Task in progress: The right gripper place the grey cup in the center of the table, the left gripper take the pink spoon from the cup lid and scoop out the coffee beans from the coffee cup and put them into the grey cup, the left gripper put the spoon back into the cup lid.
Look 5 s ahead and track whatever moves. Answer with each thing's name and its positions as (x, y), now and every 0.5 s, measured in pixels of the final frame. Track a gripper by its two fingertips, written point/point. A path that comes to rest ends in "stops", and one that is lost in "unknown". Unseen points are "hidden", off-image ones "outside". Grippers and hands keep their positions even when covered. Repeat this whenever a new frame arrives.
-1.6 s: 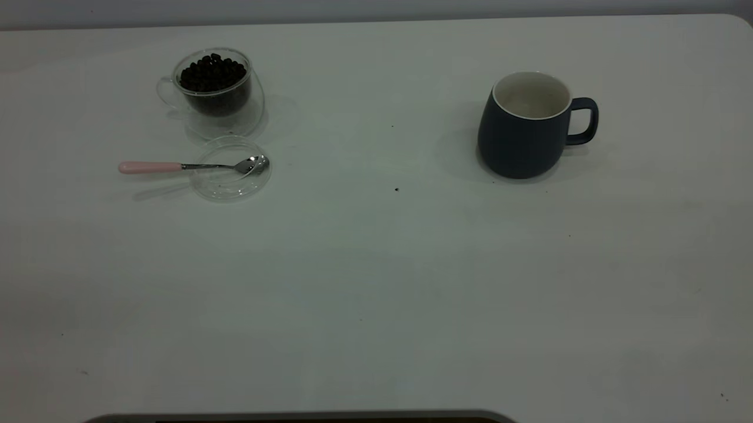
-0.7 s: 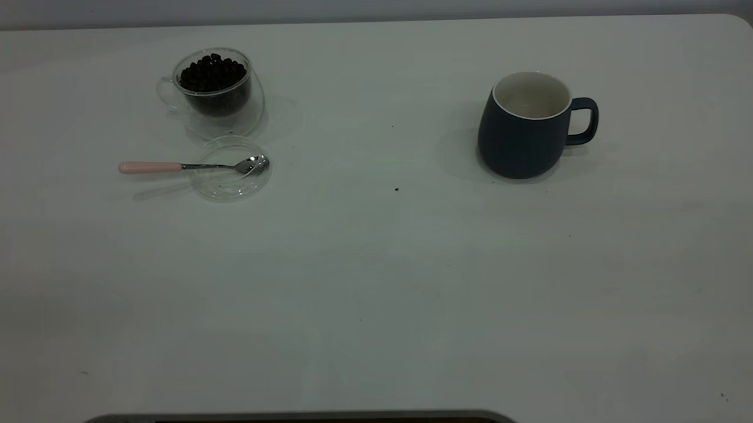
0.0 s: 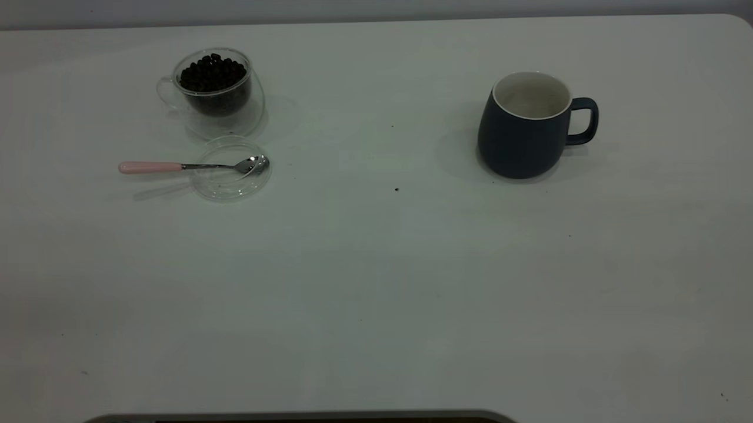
dark grey mug: (531, 125) (531, 125) (531, 125) (531, 125) (531, 125) (522, 124) (478, 121) (435, 117) (414, 117) (406, 118) (400, 119)
robot's right gripper: outside outside outside (678, 39)/outside (651, 132)/(669, 95) (599, 144)/(601, 102) (543, 146)/(544, 107) (475, 137)/(479, 101) (441, 137)/(446, 101) (461, 21)/(488, 4) outside

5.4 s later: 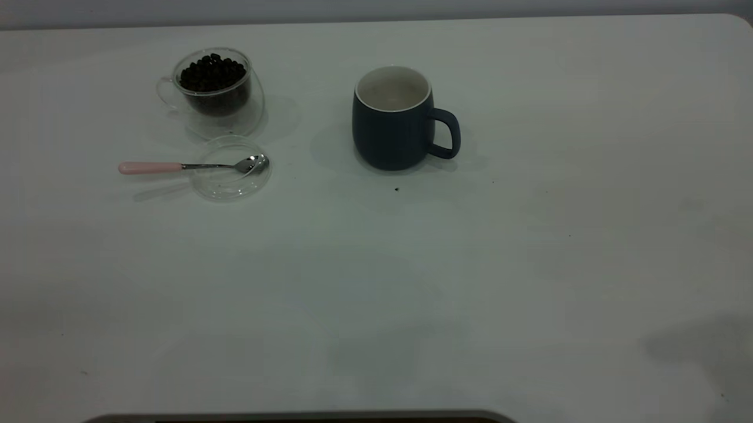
robot's left gripper: outside outside outside outside outside outside outside outside (49, 171)/(70, 146) (73, 161)/(95, 134) (135, 159)/(157, 136)

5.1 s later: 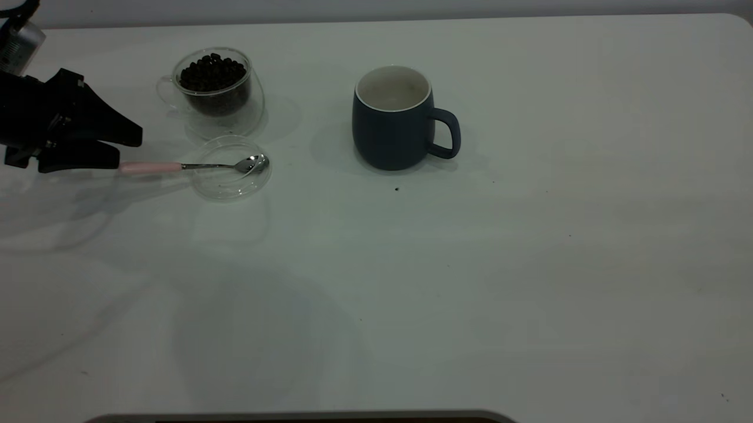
pink-handled spoon: (194, 166) (194, 166) (194, 166) (194, 166) (194, 166) (197, 160) (182, 129) (165, 100) (147, 74) (145, 66) (150, 80)
clear glass lid: (229, 168) (229, 168) (229, 168) (229, 168) (229, 168) (234, 167) (261, 158) (274, 157) (277, 161) stops
robot's left gripper: (133, 160)/(156, 138) (151, 181)/(173, 159) (160, 181)/(180, 156) (163, 179)/(183, 155) (167, 176)/(182, 156) (177, 165)/(182, 157) (171, 128)/(174, 121) (141, 90)/(144, 82) (107, 2)/outside (124, 73)/(128, 67) (140, 83)/(143, 76)

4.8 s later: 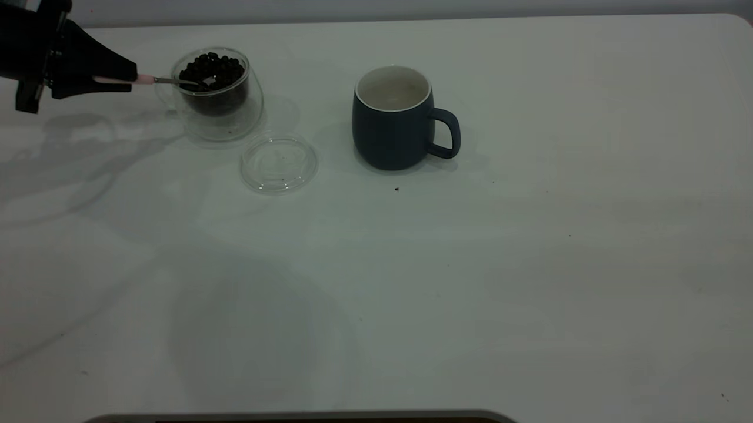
pink-handled spoon: (162, 81) (133, 78) (136, 71) (145, 61) (178, 52) (264, 42) (328, 73) hidden hidden hidden hidden
robot's left gripper: (145, 84)/(148, 76) (115, 80)/(117, 72) (118, 75)/(120, 66) (122, 66)/(122, 57) (158, 59)/(158, 49) (245, 48)/(247, 39) (306, 72)/(309, 65) (305, 69)/(309, 66) (308, 62)/(310, 62) outside (187, 89)/(191, 85)

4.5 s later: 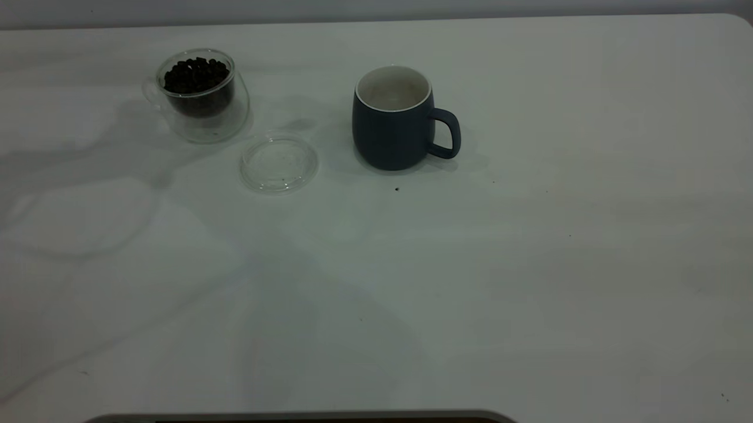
pink-handled spoon: hidden hidden hidden (193, 157) (144, 153) (135, 139) (131, 151) (130, 153) (130, 156) (139, 158) (148, 161)
clear glass lid: (279, 163) (271, 162) (264, 161) (257, 160) (206, 165) (194, 165) (193, 163) (182, 159) (172, 156) stops
robot's left gripper: outside (187, 92)/(191, 88) (191, 138)/(196, 134) (171, 163)/(177, 160) (121, 163)/(127, 160) (125, 144)/(130, 139) (96, 159)/(99, 153) (106, 175)/(109, 168) (114, 169)/(117, 162) (120, 168)/(123, 160) (117, 175)/(127, 151)

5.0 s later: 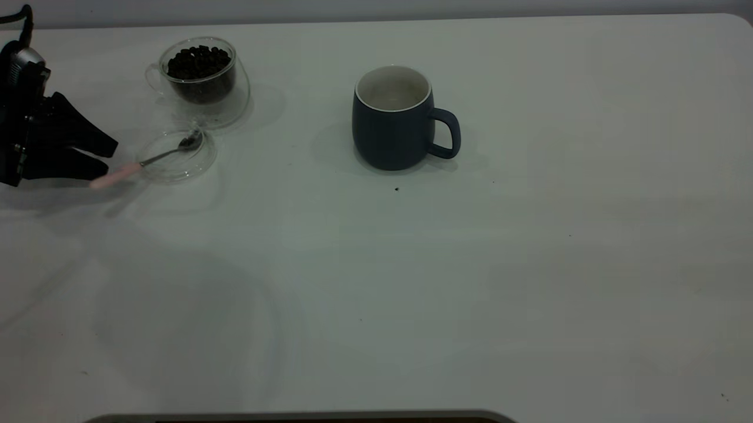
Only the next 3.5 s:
robot's left gripper: (117, 175)/(127, 150) (81, 143)/(90, 115) outside outside outside outside outside outside

